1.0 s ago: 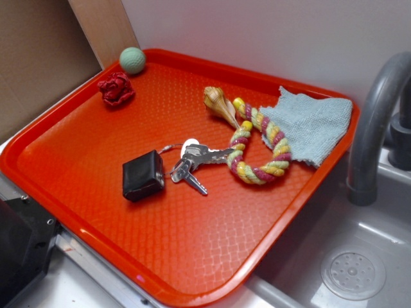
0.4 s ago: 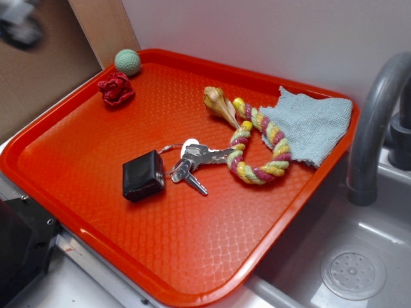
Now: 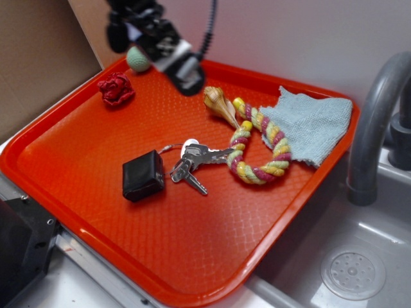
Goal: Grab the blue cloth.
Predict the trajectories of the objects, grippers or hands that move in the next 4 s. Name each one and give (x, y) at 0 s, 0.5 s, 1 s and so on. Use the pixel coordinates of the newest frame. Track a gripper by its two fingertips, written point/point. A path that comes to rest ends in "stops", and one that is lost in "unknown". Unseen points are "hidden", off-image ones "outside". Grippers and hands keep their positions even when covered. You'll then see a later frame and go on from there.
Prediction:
light blue cloth: (307, 126) (307, 126) (306, 124) (305, 121) (305, 117) (305, 113) (281, 116) (220, 57) (196, 6)
multicolored twisted rope: (259, 146) (259, 146) (259, 146) (259, 146) (261, 144) (262, 143) (254, 148) (236, 150) (236, 150)
tan spiral seashell: (220, 105) (220, 105) (219, 105) (219, 105) (219, 105) (219, 105) (214, 108) (199, 86) (200, 83)
black robot gripper: (193, 92)/(118, 49) (203, 97)/(129, 56) (261, 128)/(198, 86) (317, 156)/(267, 115) (312, 143)/(278, 117) (307, 130)/(289, 119) (281, 132)/(269, 125) (231, 70)/(218, 65) outside

